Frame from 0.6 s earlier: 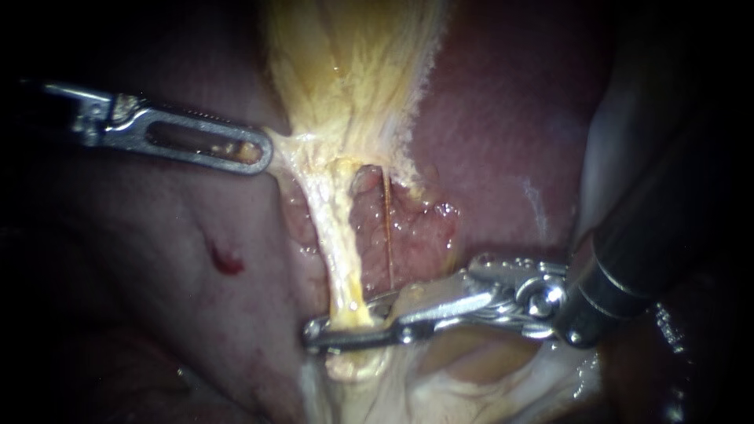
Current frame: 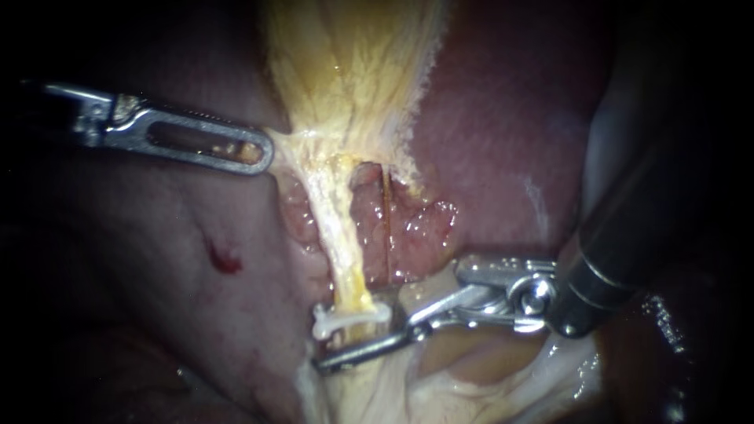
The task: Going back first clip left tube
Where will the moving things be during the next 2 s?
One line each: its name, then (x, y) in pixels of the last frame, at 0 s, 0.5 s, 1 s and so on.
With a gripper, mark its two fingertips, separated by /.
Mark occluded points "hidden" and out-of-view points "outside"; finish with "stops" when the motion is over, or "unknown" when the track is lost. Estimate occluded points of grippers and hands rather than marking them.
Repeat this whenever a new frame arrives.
white surgical clip: (351, 319) (342, 306) (339, 302) (343, 302) (348, 304)
left gripper: (272, 153)/(269, 147) (272, 153)/(269, 147) (272, 154)/(269, 148) (287, 165)/(284, 158) (310, 180)/(306, 173)
right gripper: (320, 311)/(317, 366) (338, 274)/(334, 341) (389, 233)/(395, 304) (434, 199)/(442, 273) (436, 201)/(444, 276)

